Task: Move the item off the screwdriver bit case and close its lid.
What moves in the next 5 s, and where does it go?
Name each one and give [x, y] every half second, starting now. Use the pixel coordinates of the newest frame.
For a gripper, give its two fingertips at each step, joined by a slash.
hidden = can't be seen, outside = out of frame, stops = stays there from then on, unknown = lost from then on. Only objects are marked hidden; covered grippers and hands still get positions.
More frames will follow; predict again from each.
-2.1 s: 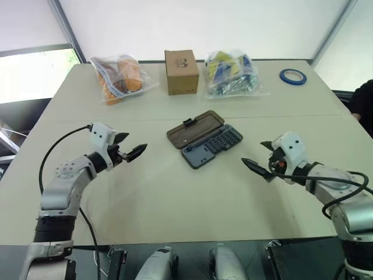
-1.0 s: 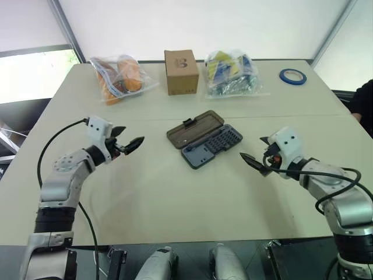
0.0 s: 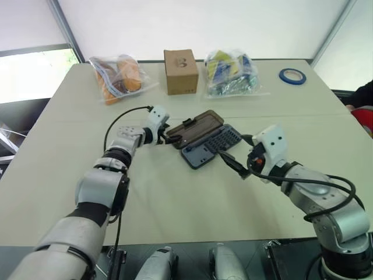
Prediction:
screwdriver bit case with tinted lid: [205, 139] [204, 144] [200, 168] [191, 174] [193, 173] [194, 172] [194, 171] [190, 171] stops
left gripper: [171, 125]/[182, 137] [176, 135]/[175, 137] [175, 146]/[174, 149] [171, 148]/[170, 150] [163, 140]/[167, 149] [155, 132]/[164, 148] [151, 116]/[163, 135] [160, 113]/[166, 134] [158, 123]/[164, 145] [155, 134]/[162, 156] [154, 143]/[162, 166]
right gripper: [240, 136]/[218, 152] [248, 135]/[225, 150] [253, 141]/[232, 158] [253, 156]/[236, 177] [246, 148]/[231, 169] [239, 141]/[225, 162] [235, 136]/[222, 157] [238, 137]/[224, 155] [232, 141]/[222, 156] [222, 146]/[219, 155] [214, 152]/[216, 154]

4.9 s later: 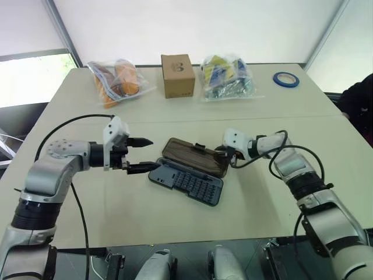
screwdriver bit case with tinted lid: [189, 171] [194, 173] [198, 175] [202, 177] [199, 185] [199, 185] [199, 185] [200, 184] [200, 184] [198, 185] [202, 181]
left gripper: [153, 143]/[161, 165] [156, 151]/[163, 175] [159, 161]/[163, 186] [161, 170]/[164, 197] [160, 168]/[164, 193] [159, 167]/[164, 191] [170, 180]/[169, 187] [173, 198]/[170, 199] [175, 197]/[171, 199] [176, 198]/[172, 200] [175, 205]/[173, 206]
right gripper: [214, 149]/[216, 154] [215, 152]/[217, 155] [217, 152]/[218, 155] [219, 152]/[220, 156] [214, 157]/[216, 161] [214, 139]/[214, 164] [230, 129]/[220, 152] [230, 131]/[219, 153] [216, 145]/[211, 164] [210, 157]/[210, 160] [214, 151]/[216, 154]

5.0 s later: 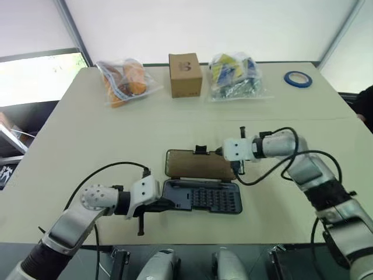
screwdriver bit case with tinted lid: [202, 181] [201, 181] [203, 179] [205, 178] [208, 182] [209, 191] [210, 190] [210, 190] [208, 191] [208, 186] [212, 177]
left gripper: [175, 205]/[173, 206] [172, 155]/[170, 157] [166, 137]/[165, 139] [175, 148]/[173, 151] [181, 166]/[180, 168] [184, 183]/[183, 185] [195, 138]/[194, 140] [208, 167]/[206, 169] [202, 174]/[201, 176] [202, 165]/[200, 167] [206, 152]/[205, 153]
right gripper: [214, 151]/[216, 154] [214, 150]/[216, 153] [213, 145]/[215, 155] [212, 137]/[215, 158] [227, 122]/[227, 148] [242, 118]/[231, 144] [205, 194]/[202, 208] [203, 210]/[202, 213] [200, 207]/[199, 210] [205, 200]/[205, 203] [218, 190]/[217, 193]

